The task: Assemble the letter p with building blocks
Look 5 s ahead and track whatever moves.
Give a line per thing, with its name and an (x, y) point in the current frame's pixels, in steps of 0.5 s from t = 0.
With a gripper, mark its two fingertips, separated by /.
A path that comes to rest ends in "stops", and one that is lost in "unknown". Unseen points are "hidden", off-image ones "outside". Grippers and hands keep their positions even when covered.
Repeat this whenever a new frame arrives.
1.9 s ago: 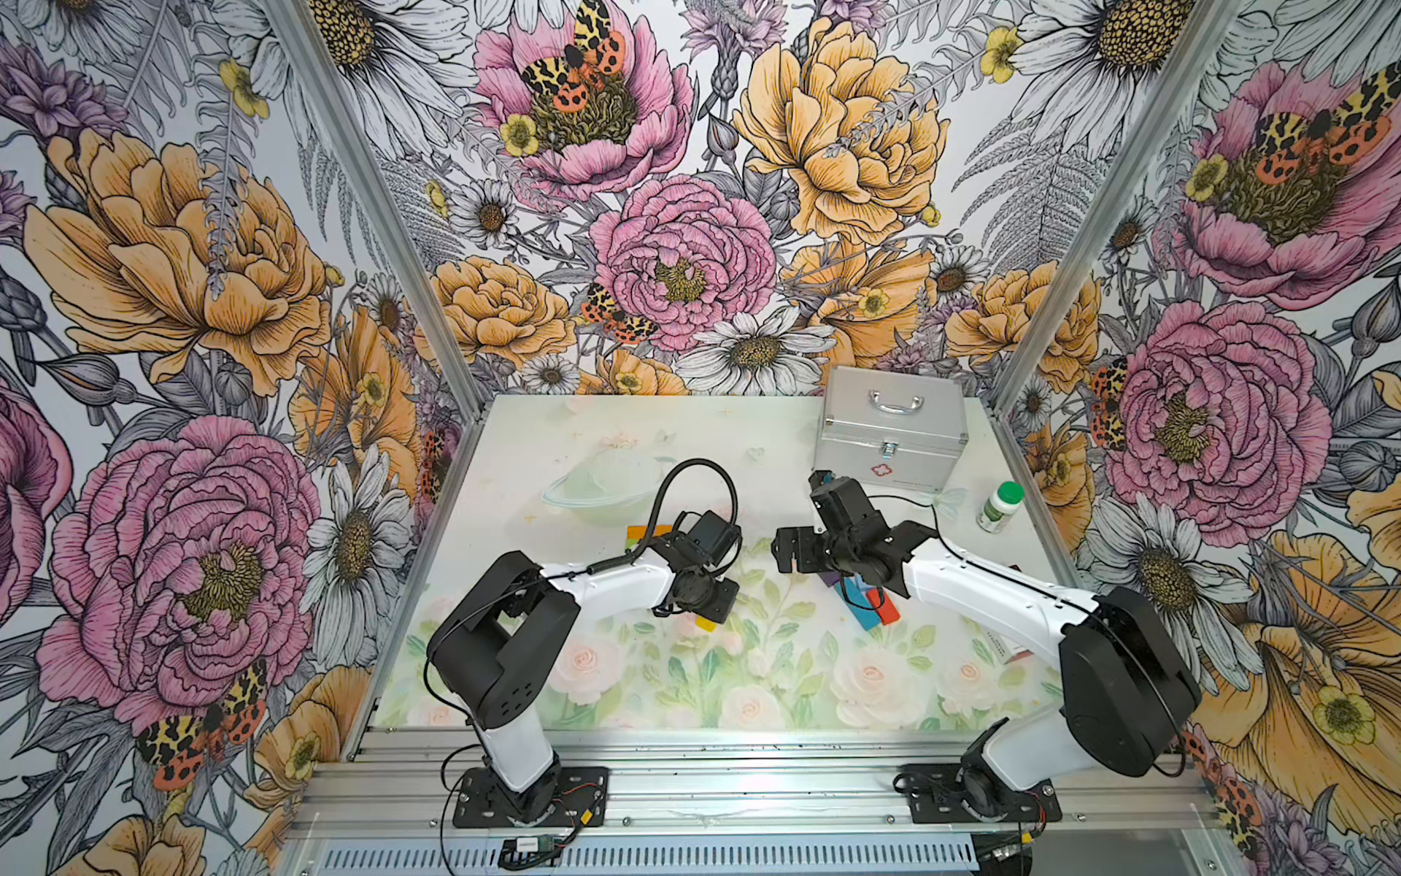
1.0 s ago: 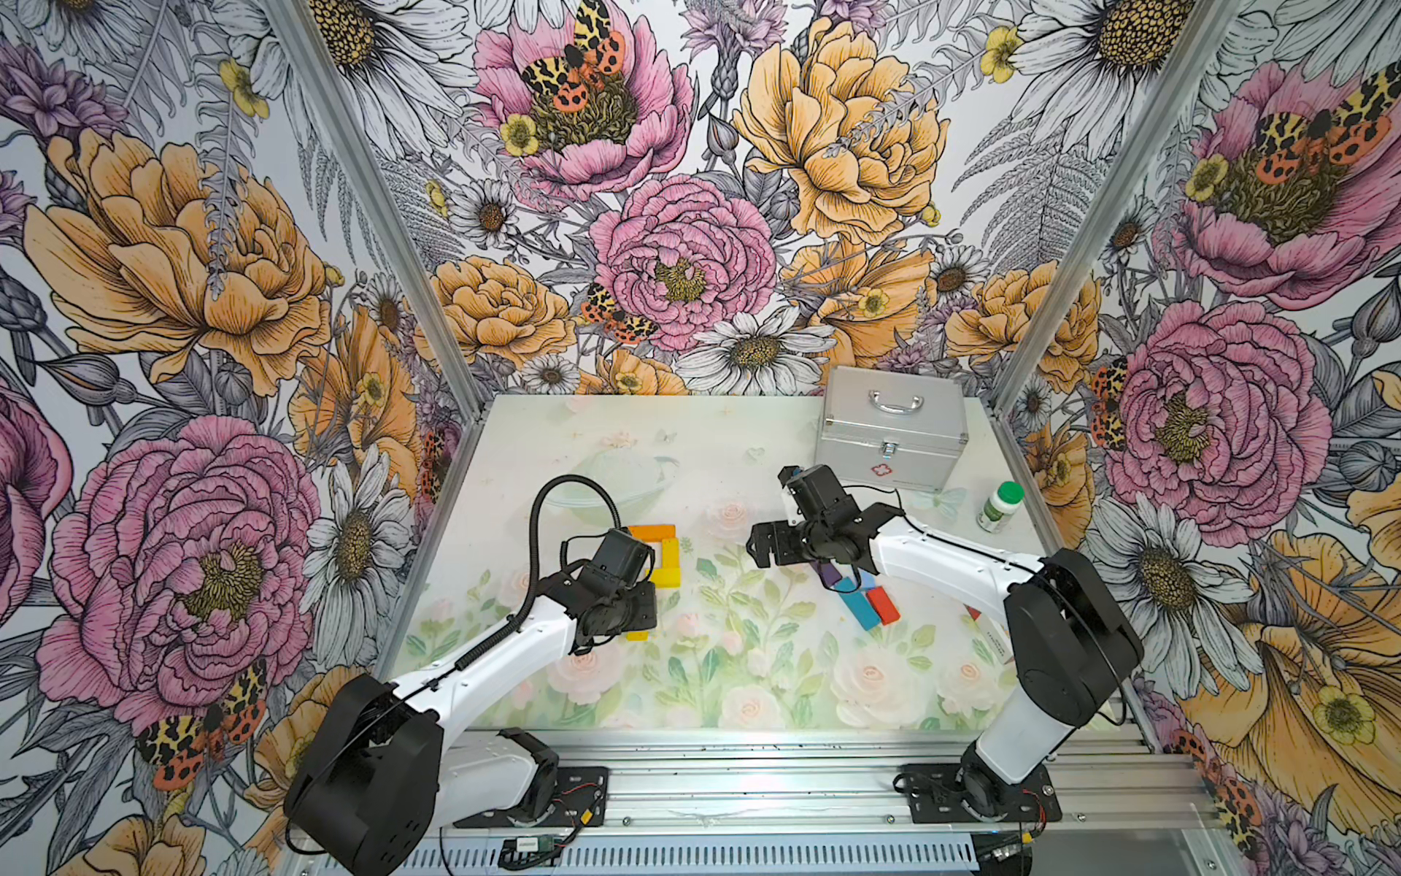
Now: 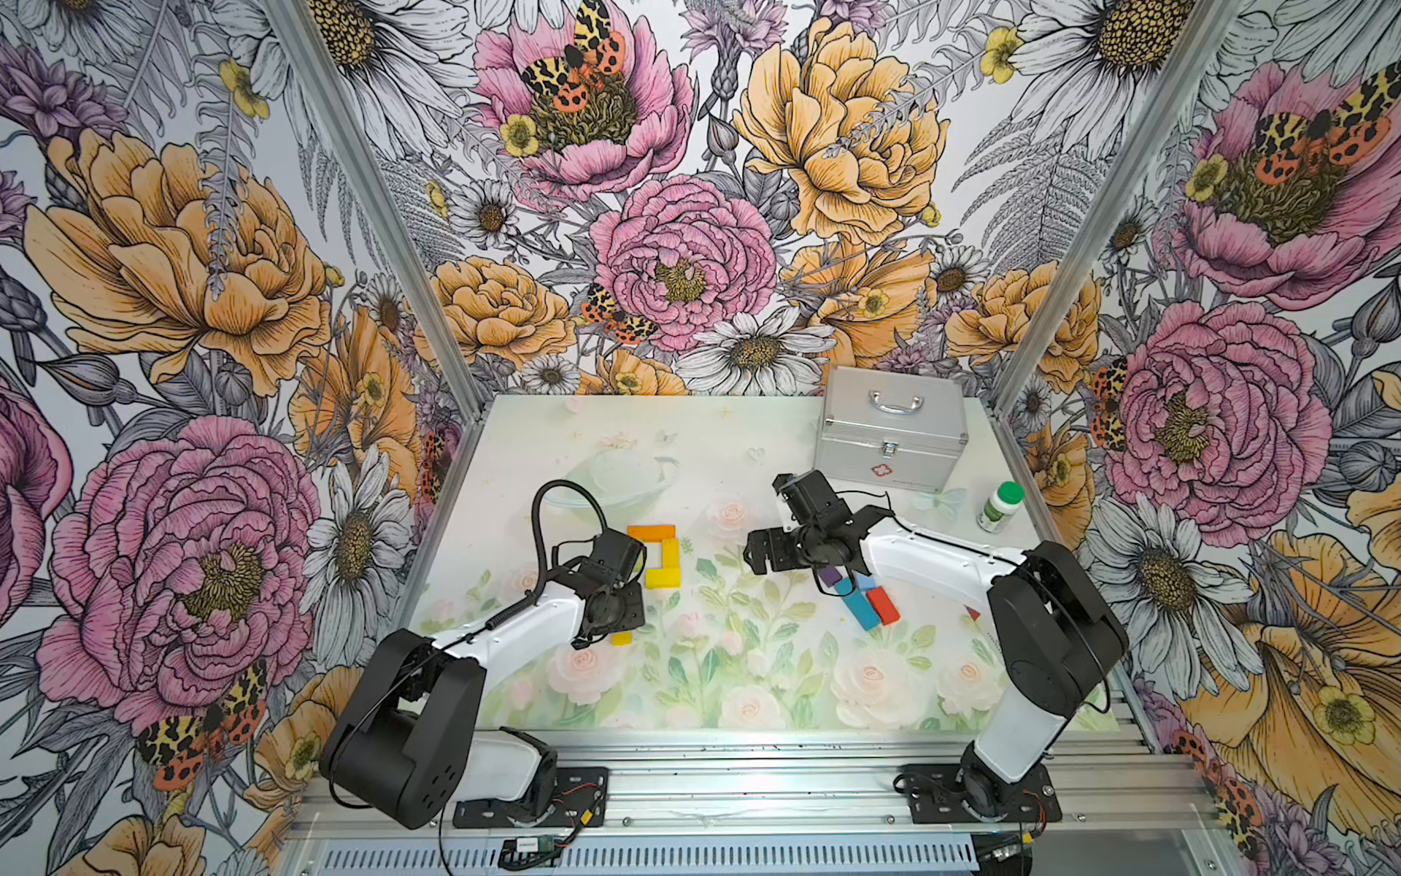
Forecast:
robot's left gripper: (613, 615)/(629, 612) (618, 610)/(633, 608) (623, 602)/(639, 600) (617, 599)/(643, 596) (612, 603)/(640, 598) (614, 609)/(639, 605) (620, 611)/(640, 607) (625, 604)/(643, 601) (625, 603)/(643, 599) (606, 582)/(634, 574) (604, 592)/(612, 587)
robot's right gripper: (746, 556)/(794, 549) (744, 558)/(792, 551) (743, 562)/(791, 555) (740, 560)/(788, 553) (736, 564)/(783, 556) (736, 566)/(783, 558) (736, 569)/(783, 561) (736, 570)/(782, 562) (734, 572)/(781, 565) (727, 576)/(771, 567) (712, 576)/(729, 573)

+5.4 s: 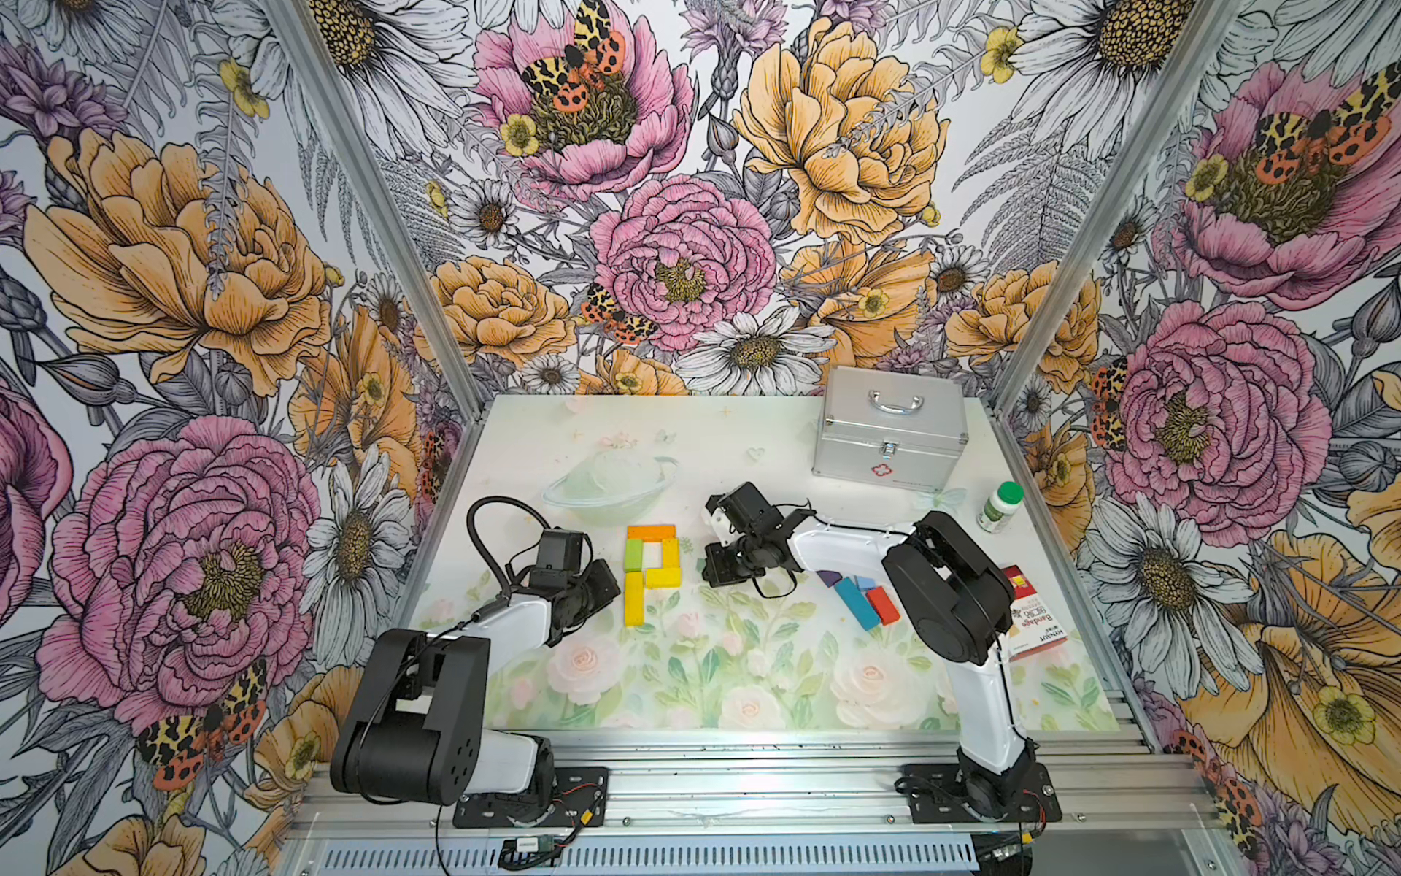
robot's right gripper: (704, 576)/(705, 576) (689, 579)/(691, 579) (684, 579)/(686, 579) (682, 579)/(683, 579) (679, 579)/(680, 579) (679, 579)/(680, 579) (684, 578)/(685, 578) (695, 559)/(696, 559) (683, 549)/(684, 549) stops

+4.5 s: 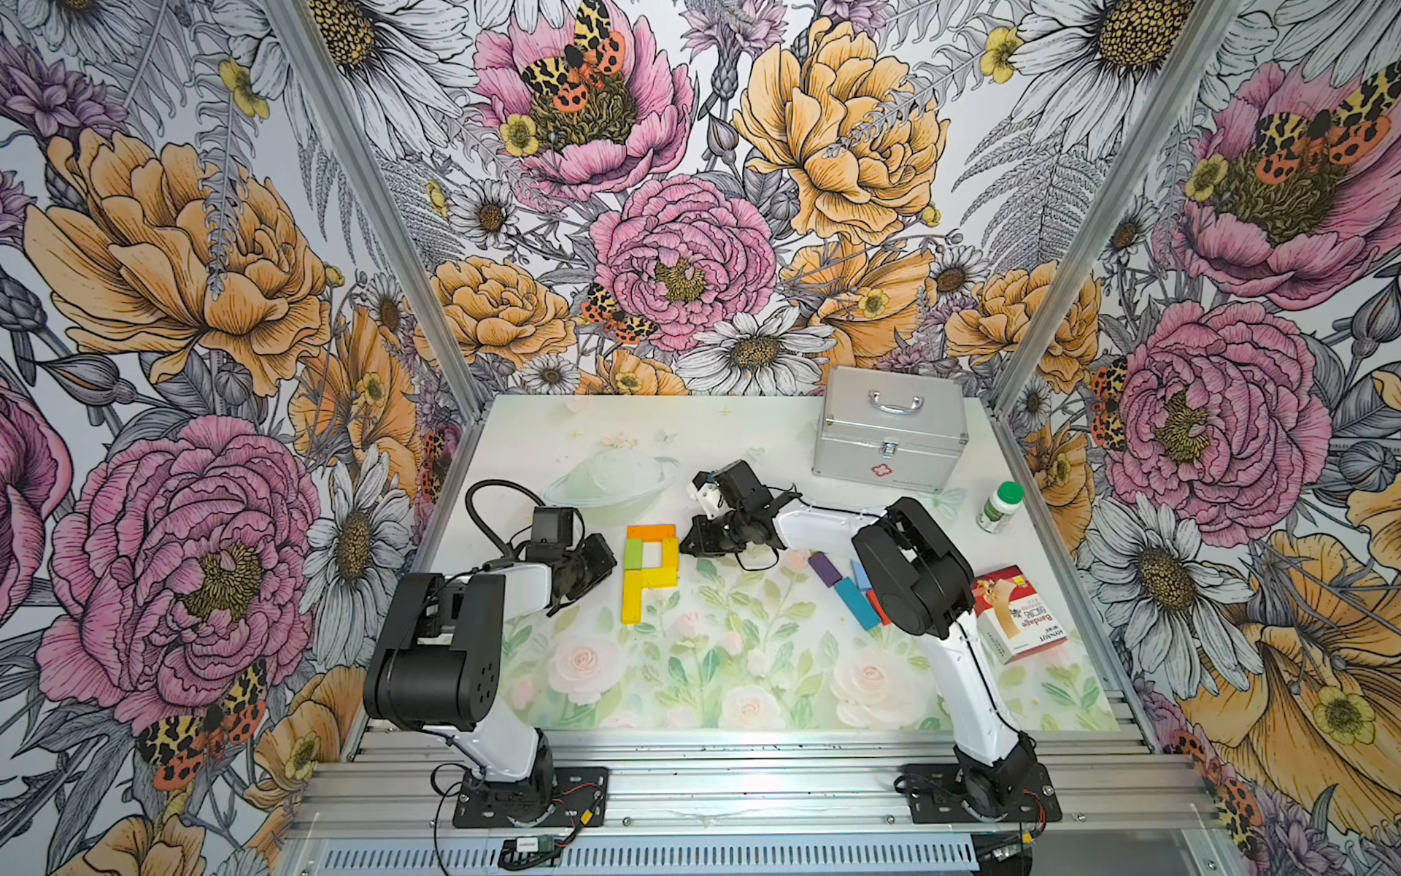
robot's left gripper: (612, 562)/(612, 561) (612, 561)/(612, 561) (612, 562)/(612, 562) (613, 562)/(613, 562) (613, 562)/(613, 562) (612, 564)/(612, 564) (608, 554)/(608, 554) (677, 543)/(682, 542) (728, 546)/(732, 545) stops
robot's right gripper: (681, 549)/(682, 549) (678, 549)/(679, 549) (682, 555)/(683, 555) (682, 560)/(683, 560) (680, 562)/(681, 562) (679, 563)/(680, 563) (709, 562)/(724, 560) (795, 556)/(845, 557) (835, 560)/(884, 560) (818, 538)/(863, 537) (793, 534)/(836, 534)

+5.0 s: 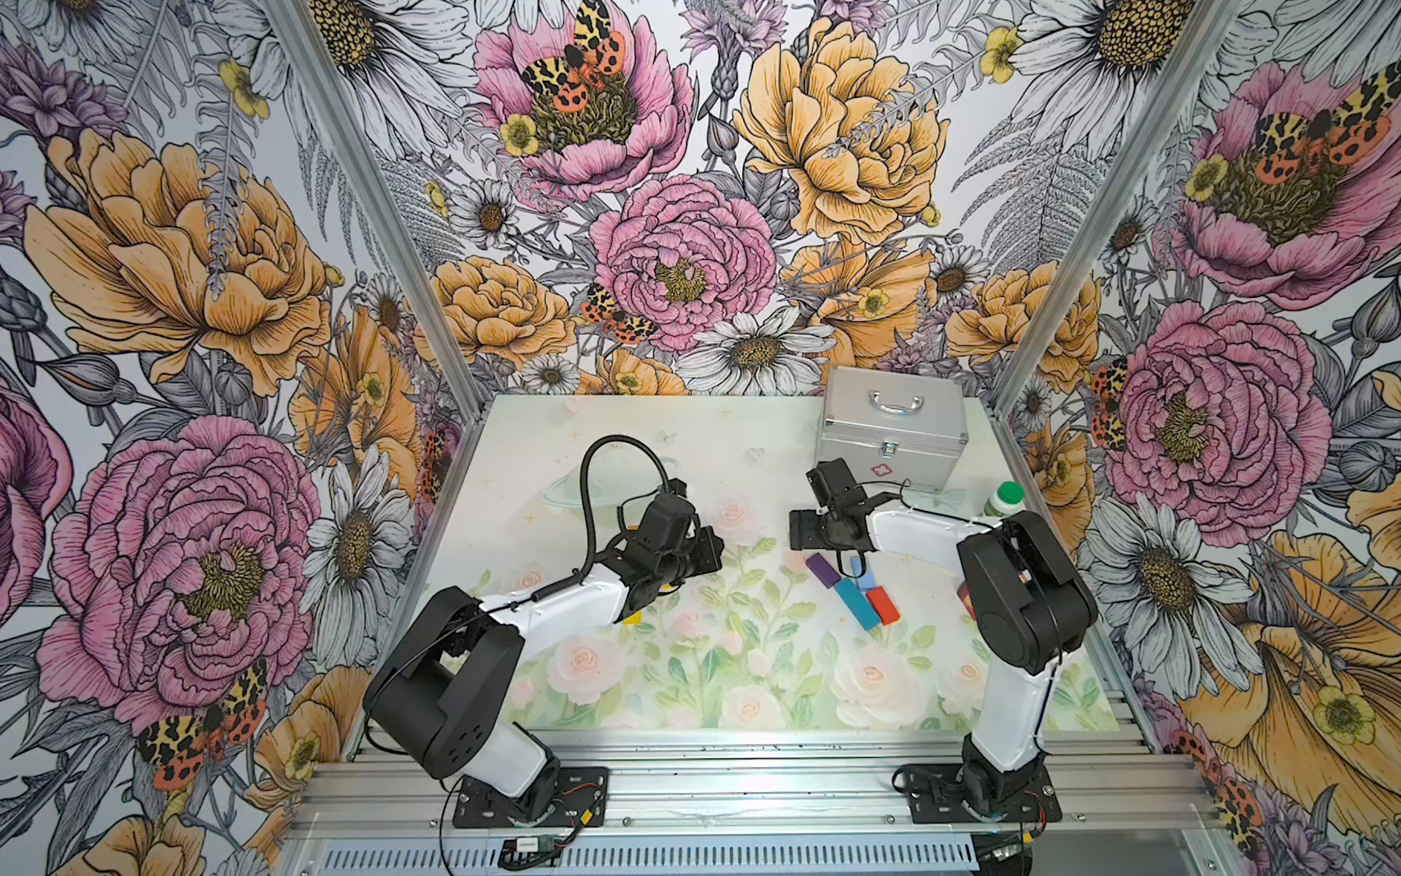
purple block: (823, 569) (823, 569) (823, 569) (823, 569) hidden hidden hidden (795, 558) stops
robot's left gripper: (717, 545)/(722, 543) (716, 550)/(721, 549) (717, 550)/(722, 549) (733, 552)/(739, 551) (749, 551)/(761, 547) (746, 551)/(758, 548) (745, 566)/(756, 563) (765, 563)/(768, 562) (779, 573)/(779, 573) stops
robot's right gripper: (793, 534)/(836, 534) (770, 526)/(810, 529) (757, 524)/(795, 528) (785, 524)/(826, 528) (800, 552)/(840, 545) (813, 570)/(827, 567) (788, 555)/(803, 553) (800, 547)/(818, 546) (819, 550)/(820, 550) (807, 550)/(808, 550) (804, 551)/(805, 551)

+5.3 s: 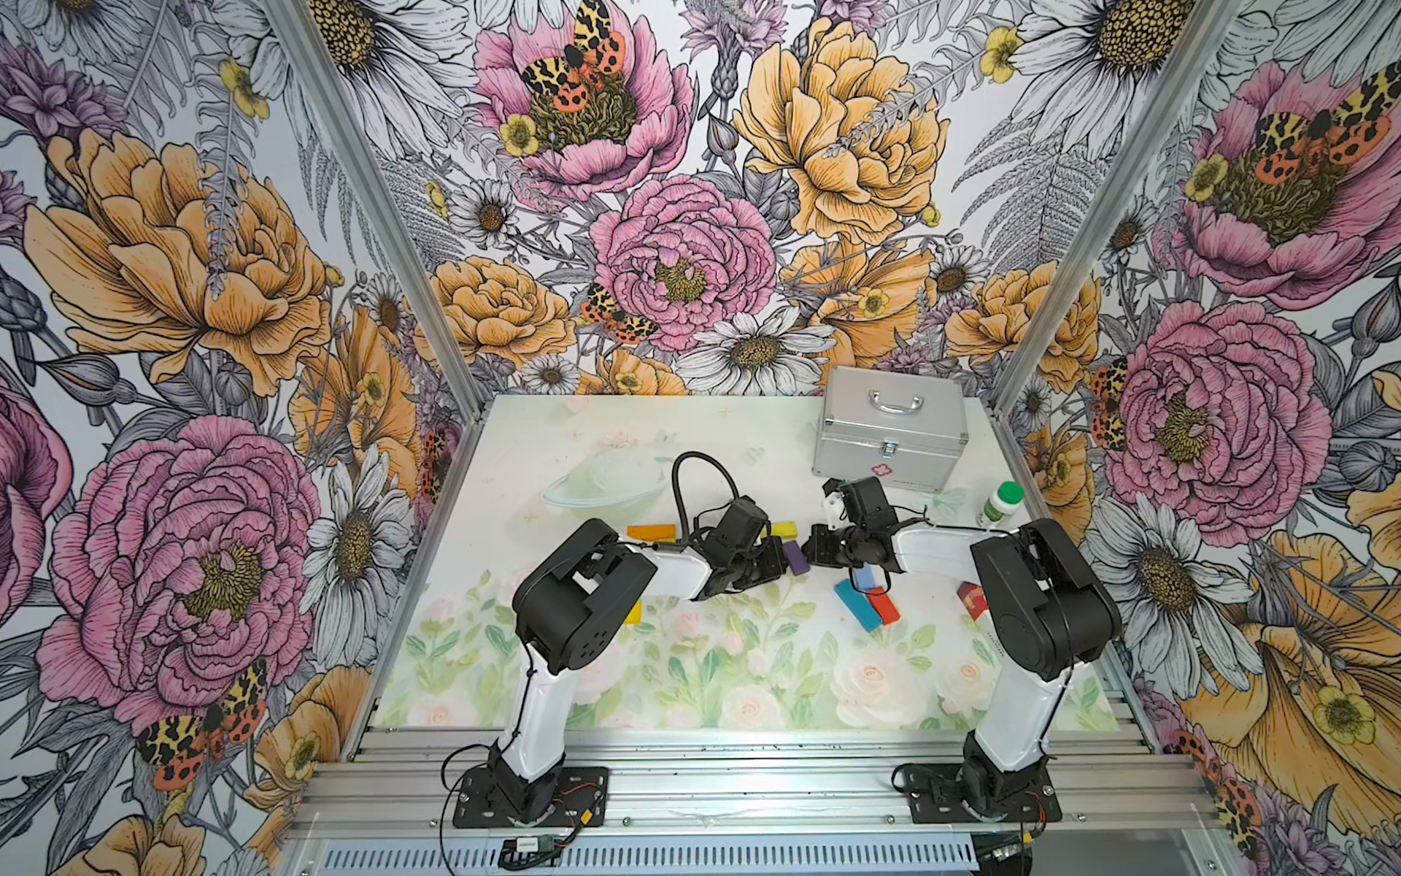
robot's left gripper: (786, 563)/(786, 563) (784, 558)/(784, 558) (785, 553)/(785, 553) (784, 551)/(784, 551) (778, 551)/(778, 551) (764, 541)/(773, 538) (756, 543)/(766, 540) (742, 547)/(753, 544) (728, 559)/(738, 556) (719, 565)/(730, 562) (720, 569)/(730, 566)
robot's right gripper: (802, 551)/(804, 551) (801, 549)/(803, 550) (802, 546)/(803, 547) (802, 546)/(804, 546) (809, 548)/(811, 548) (841, 544)/(868, 546) (848, 575)/(882, 576) (854, 571)/(867, 571) (789, 533)/(804, 531) (757, 560)/(771, 558) (752, 562)/(766, 560)

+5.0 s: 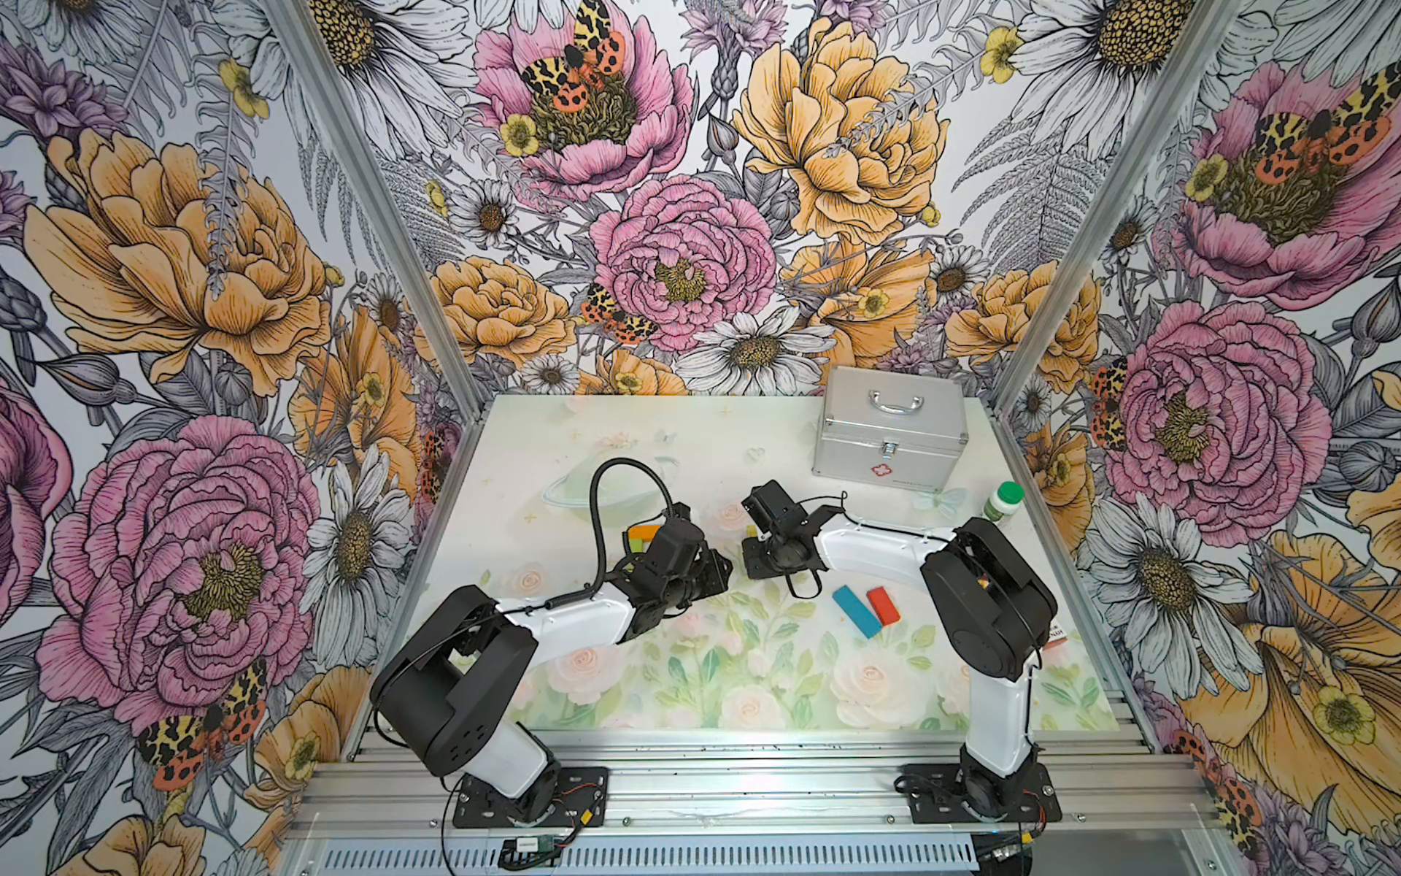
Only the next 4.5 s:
robot's left gripper: (720, 569)/(730, 566) (729, 574)/(737, 571) (745, 573)/(745, 573) stops
robot's right gripper: (752, 562)/(766, 560) (751, 551)/(771, 548) (782, 572)/(784, 572) (774, 577)/(775, 577) (768, 575)/(769, 575) (769, 568)/(770, 568) stops

